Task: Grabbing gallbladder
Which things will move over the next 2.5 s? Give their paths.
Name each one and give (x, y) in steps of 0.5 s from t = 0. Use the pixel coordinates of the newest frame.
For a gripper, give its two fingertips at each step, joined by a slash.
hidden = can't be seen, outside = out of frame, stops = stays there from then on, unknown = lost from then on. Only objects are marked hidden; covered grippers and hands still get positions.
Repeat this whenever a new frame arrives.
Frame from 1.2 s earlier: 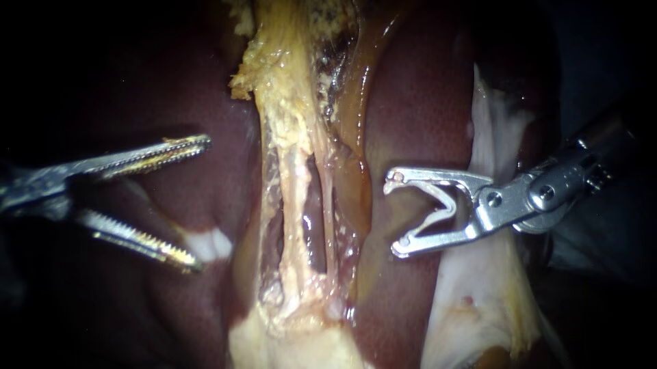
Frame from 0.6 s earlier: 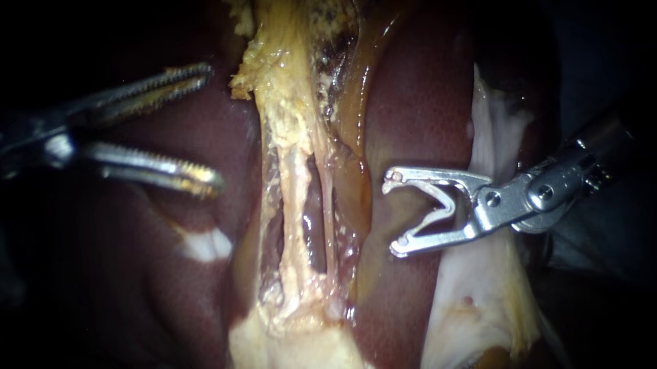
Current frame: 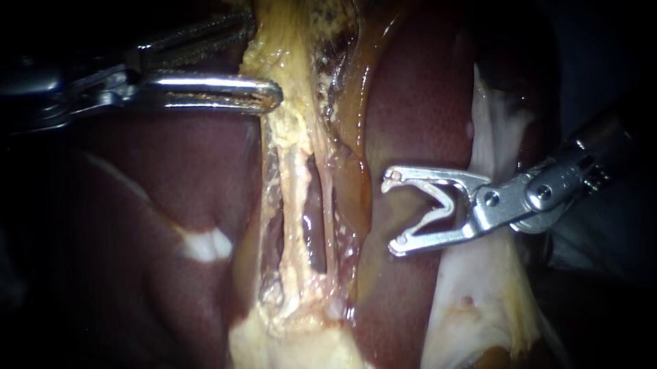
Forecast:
left gripper: (253, 21)/(280, 96) (267, 49)/(281, 84) (268, 61)/(279, 85) (250, 48)/(272, 109) (242, 36)/(277, 109) (255, 41)/(284, 86)

